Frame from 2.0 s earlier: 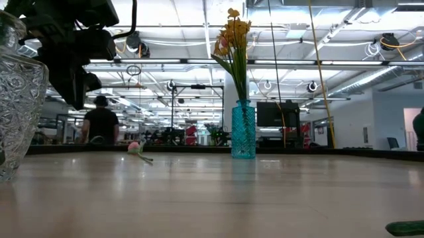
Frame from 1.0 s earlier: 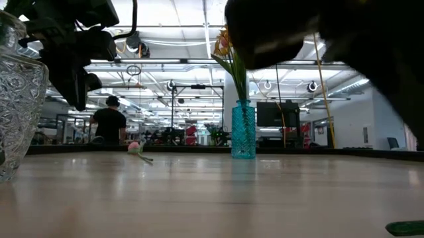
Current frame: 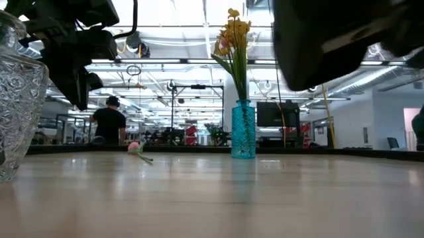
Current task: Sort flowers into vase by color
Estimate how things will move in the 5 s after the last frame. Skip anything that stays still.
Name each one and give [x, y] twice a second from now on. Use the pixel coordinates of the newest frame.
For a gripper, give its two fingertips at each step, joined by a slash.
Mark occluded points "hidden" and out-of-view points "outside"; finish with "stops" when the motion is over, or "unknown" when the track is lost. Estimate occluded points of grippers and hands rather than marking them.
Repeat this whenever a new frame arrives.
white blossom sprig: hidden hidden hidden hidden [400, 158] [359, 166] [351, 168] [326, 152] [312, 151] [308, 162] [306, 169]
robot's right gripper: outside outside outside outside outside outside outside [422, 158]/[422, 158] [340, 71]/[340, 71] [355, 78]/[372, 77] [320, 127]/[337, 121]

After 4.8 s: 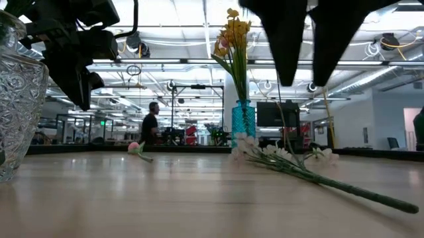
white blossom sprig: [306, 169] [306, 169] [306, 169] [306, 169] [306, 169] [306, 169] [307, 162] [316, 115] [339, 69] [343, 94] [318, 71]
robot's left gripper: [87, 109]/[80, 104] [87, 109]/[81, 103] [102, 103]/[97, 98] [101, 104]/[97, 98] [100, 104]/[95, 99] [100, 104]/[95, 99] [108, 88]/[103, 81] [93, 65]/[87, 59] [94, 63]/[88, 56] [115, 52]/[108, 44] [120, 38]/[115, 30]
robot's right gripper: [294, 87]/[320, 86] [371, 89]/[380, 88] [382, 115]/[388, 117] [290, 83]/[295, 87] [289, 99]/[298, 101] [291, 153]/[318, 154] [293, 190]/[309, 188] [357, 98]/[358, 98] [377, 67]/[377, 67] [371, 102]/[371, 102] [324, 75]/[324, 75]

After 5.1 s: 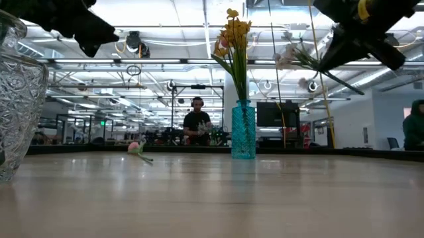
white blossom sprig: [312, 65] [317, 48] [303, 36] [292, 23] [269, 28] [252, 36] [247, 47] [246, 56] [246, 61] [251, 61] [255, 62]
blue glass vase: [243, 130] [243, 130] [243, 130] [243, 130] [243, 130] [245, 130] [248, 130] [250, 130] [252, 130] [257, 130] [261, 130]
yellow flower bunch: [238, 61] [238, 61] [238, 61] [238, 61] [238, 61] [239, 61] [243, 60] [249, 60] [253, 60] [259, 59] [264, 58]
pink tulip with long leaf: [233, 74] [233, 74] [233, 74] [233, 74] [233, 74] [234, 73] [236, 70] [236, 65] [236, 62] [243, 60] [248, 59]
robot's left gripper: [120, 40]/[115, 32] [126, 38]/[124, 30] [129, 43]/[127, 36] [129, 44]/[127, 36] [129, 46]/[127, 39] [127, 51]/[125, 44] stops
robot's right gripper: [321, 71]/[321, 71] [327, 57]/[327, 57] [306, 39]/[306, 39] [289, 28]/[289, 28] [262, 29]/[262, 29] [249, 45]/[249, 45] [245, 66]/[245, 66] [243, 81]/[243, 81] [243, 81]/[243, 81] [246, 84]/[245, 88] [262, 82]/[261, 86]

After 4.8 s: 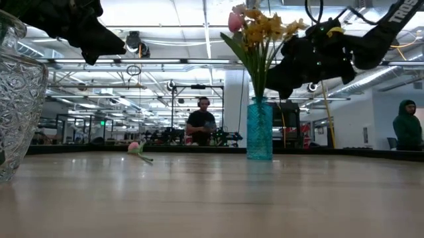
robot's left gripper: [126, 52]/[125, 45] [125, 55]/[123, 49] [124, 55]/[123, 48] [124, 55]/[123, 48] [124, 55]/[123, 48] [122, 60]/[121, 52] [91, 77]/[96, 71] [53, 91]/[65, 85] [40, 102]/[57, 97] outside/[8, 106] outside
robot's right gripper: [255, 78]/[253, 83] [268, 72]/[267, 77] [300, 90]/[304, 93] [349, 91]/[358, 95] [321, 84]/[333, 93] [289, 108]/[294, 113] [345, 126]/[346, 127] [368, 130]/[368, 130] [345, 131]/[345, 131] [328, 130]/[328, 130] [325, 130]/[325, 130]

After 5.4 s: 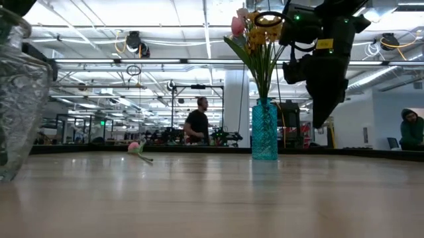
clear cut-glass vase: [19, 102] [49, 102] [44, 102] [46, 117] [54, 140] stops
red flower sprig: [8, 26] [52, 23] [57, 26] [79, 74] [106, 144] [105, 144] [105, 144] [107, 145] stops
blue flower sprig: hidden [38, 20] [41, 20] [56, 48] [67, 91] [55, 92] [54, 91] [43, 93] [32, 95] stops
robot's left gripper: outside outside [20, 133]/[36, 135] [25, 125]/[43, 124] [36, 124]/[55, 121] [0, 123]/[22, 123] [6, 107]/[27, 106] outside outside outside outside
robot's right gripper: [317, 128]/[317, 128] [312, 127]/[312, 127] [305, 125]/[305, 125] [302, 124]/[302, 124] [302, 124]/[302, 124] [299, 123]/[299, 123] [284, 116]/[284, 116] [278, 113]/[278, 113] [263, 103]/[266, 106] [236, 42]/[239, 57] outside/[191, 2]

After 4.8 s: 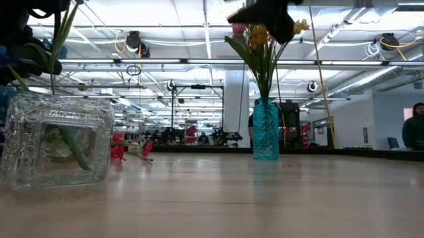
blue flower sprig: [30, 96] [32, 97] [32, 97] [29, 101] [25, 104] [17, 106] stops
robot's left gripper: outside outside outside outside outside outside outside outside outside outside [23, 74]/[53, 64]
robot's right gripper: [225, 0]/[229, 20] [118, 14]/[135, 31] [48, 70]/[74, 85] [79, 97]/[87, 101] [100, 93]/[102, 94] [83, 46]/[99, 62] [69, 30]/[94, 57] outside/[91, 12] [187, 82]/[207, 90] [326, 96]/[332, 96] [382, 95]/[386, 108]

